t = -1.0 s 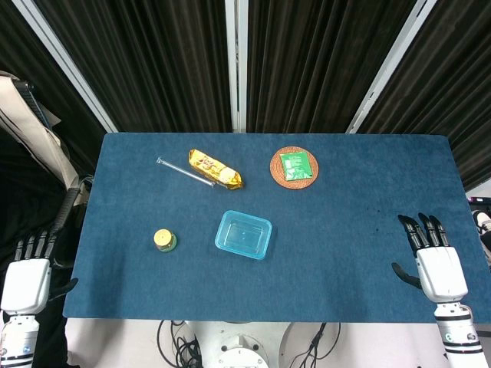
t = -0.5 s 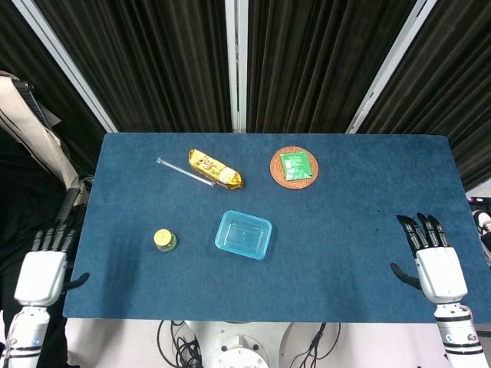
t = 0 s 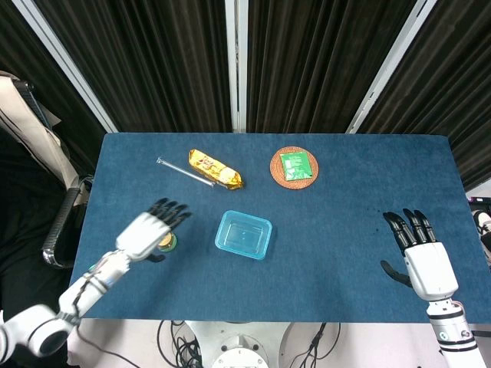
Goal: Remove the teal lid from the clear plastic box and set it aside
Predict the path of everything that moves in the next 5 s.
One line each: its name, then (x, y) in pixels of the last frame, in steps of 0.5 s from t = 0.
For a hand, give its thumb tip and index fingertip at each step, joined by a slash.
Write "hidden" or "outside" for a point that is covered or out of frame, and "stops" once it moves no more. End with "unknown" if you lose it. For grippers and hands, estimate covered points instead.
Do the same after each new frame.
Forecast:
left robot hand: (164, 257)/(190, 214) (203, 254)/(236, 216) (218, 252)/(250, 214) (222, 250)/(251, 209) (224, 249)/(248, 206) (225, 251)/(247, 209) (225, 251)/(247, 208) (224, 251)/(246, 208) stops
right robot hand: (381, 261)/(384, 213) (382, 261)/(385, 213) (385, 261)/(388, 213) (375, 261)/(375, 213) (330, 259)/(319, 215) (280, 256)/(259, 217) (267, 255)/(245, 219) (264, 254)/(243, 217) (263, 251)/(242, 215) (261, 250)/(242, 212) (259, 249)/(254, 234)

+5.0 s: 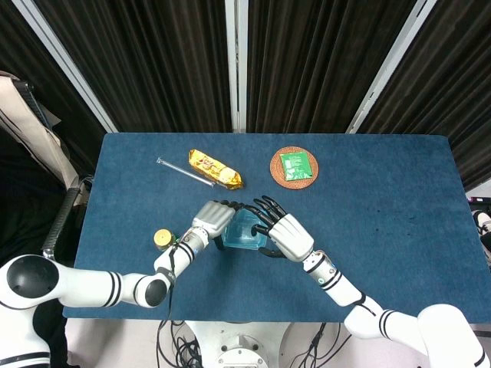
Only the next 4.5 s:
teal plastic lid: (243, 227) (246, 228) (246, 227) (246, 226) (247, 224) (253, 218) (270, 210) (306, 202) (313, 205) (309, 225)
left robot hand: (222, 249)/(243, 206) (224, 251)/(248, 208) (224, 251)/(249, 206) (224, 250)/(248, 204) (224, 246)/(244, 199) (219, 238)/(236, 192) (203, 228)/(217, 179) (169, 215)/(176, 162) (130, 223)/(130, 169) (104, 226)/(97, 172)
right robot hand: (259, 249)/(254, 234) (257, 249)/(256, 240) (261, 247)/(264, 243) (263, 242)/(267, 241) (267, 242)/(270, 239) (273, 240)/(275, 235) (291, 233)/(292, 227) (324, 226)/(325, 219) (325, 227)/(325, 219) (336, 239)/(320, 193)

